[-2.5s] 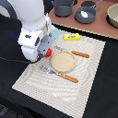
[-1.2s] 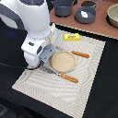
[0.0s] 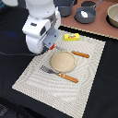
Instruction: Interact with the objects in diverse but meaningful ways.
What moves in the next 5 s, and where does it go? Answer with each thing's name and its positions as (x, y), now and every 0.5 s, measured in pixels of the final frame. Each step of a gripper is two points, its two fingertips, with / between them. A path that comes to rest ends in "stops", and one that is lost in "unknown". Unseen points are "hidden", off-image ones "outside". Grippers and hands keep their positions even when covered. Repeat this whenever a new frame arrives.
red tomato: (49, 44) (56, 44) (63, 47) (68, 53) (69, 59) (68, 61) (69, 60) (70, 59) stops
gripper: (46, 48)/(51, 42) (52, 47)/(57, 40) (59, 50)/(65, 43) (63, 56)/(71, 50) (65, 60)/(73, 54) (59, 64)/(72, 55) (60, 60)/(73, 51) (63, 45)/(77, 35) (69, 31)/(82, 21) (78, 15)/(88, 6) (83, 4)/outside

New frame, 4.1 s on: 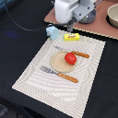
gripper: (71, 28)/(83, 18) (79, 12)/(89, 3) (83, 3)/outside (82, 3)/outside (78, 10)/(86, 2) (76, 13)/(87, 7) (75, 14)/(86, 9) (75, 17)/(85, 11) (75, 18)/(85, 12) (75, 17)/(85, 11) (75, 16)/(86, 10)

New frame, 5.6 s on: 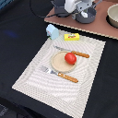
gray frying pan: (86, 14) (86, 14) (86, 14) (86, 14) (85, 15) (85, 16) (84, 19) (84, 26) (83, 33) (76, 42) (70, 47)
white toy fish: (84, 14) (85, 14) (85, 15) (85, 15) (84, 16) (83, 16) (83, 19) (82, 25) (80, 32) (75, 41) (69, 47)
gripper: (76, 16)/(86, 10) (75, 17)/(85, 12) (73, 20)/(83, 14) (72, 21)/(83, 15) (75, 19)/(80, 17) (77, 18)/(78, 18) (78, 18)/(78, 18) (76, 24)/(76, 24) (72, 31)/(72, 31) (65, 41)/(65, 40) (56, 46)/(56, 46)

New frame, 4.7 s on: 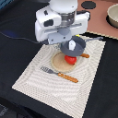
gray frying pan: (74, 46) (67, 48) (65, 41) (57, 34) (47, 37) (37, 44) (28, 49) (24, 48) (24, 49) stops
white toy fish: (72, 45) (66, 47) (64, 40) (56, 34) (46, 37) (36, 44) (27, 49) (23, 48) (23, 50) stops
gripper: (61, 43)/(62, 43) (55, 45)/(55, 45) (52, 37)/(52, 37) (44, 28)/(44, 28) (34, 32)/(35, 32) (24, 41)/(25, 40) (14, 47)/(15, 47) (12, 49)/(12, 48) (10, 54)/(22, 49) (11, 47)/(29, 40) (27, 36)/(44, 27)

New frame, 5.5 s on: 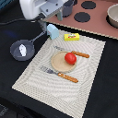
gripper: (45, 26)/(59, 17) (56, 27)/(67, 17) (64, 32)/(75, 22) (68, 42)/(79, 31) (64, 53)/(77, 42) (65, 58)/(78, 48) (66, 61)/(80, 53) (69, 63)/(79, 57) (71, 62)/(78, 58) (75, 60)/(83, 55) (82, 45)/(89, 40)

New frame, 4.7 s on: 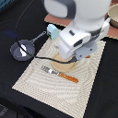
red tomato: hidden hidden hidden (78, 9) (73, 14) (70, 18) hidden hidden hidden hidden hidden
gripper: (78, 55)/(86, 51) (85, 36)/(91, 29) (88, 17)/(92, 10) (85, 13)/(88, 7) (78, 19)/(81, 13) (72, 23)/(74, 18) (72, 11)/(74, 6) outside outside outside outside

